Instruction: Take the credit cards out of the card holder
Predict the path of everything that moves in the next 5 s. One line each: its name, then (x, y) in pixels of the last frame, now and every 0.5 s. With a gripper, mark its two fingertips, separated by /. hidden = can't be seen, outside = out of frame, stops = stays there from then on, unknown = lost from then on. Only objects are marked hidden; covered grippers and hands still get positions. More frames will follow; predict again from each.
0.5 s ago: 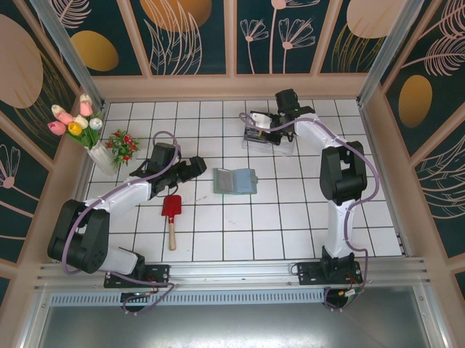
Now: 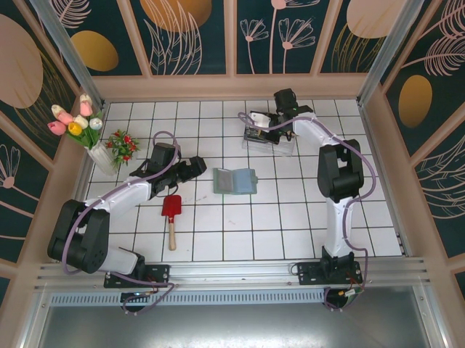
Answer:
robot's left gripper: (183, 176)/(203, 166) (183, 176)/(203, 166) (184, 176)/(203, 166) (185, 176)/(204, 167) (206, 176)/(216, 172) (186, 167)/(205, 160) (129, 161)/(155, 150) (106, 181)/(132, 169) (111, 170)/(138, 161) (121, 163)/(148, 158) (124, 160)/(150, 156)
robot's right gripper: (260, 134)/(260, 134) (260, 133)/(260, 133) (260, 134)/(261, 129) (258, 131)/(259, 126) (260, 131)/(266, 126) (303, 143)/(319, 145) (329, 148)/(353, 159) (324, 158)/(348, 167) (315, 153)/(340, 158) stops

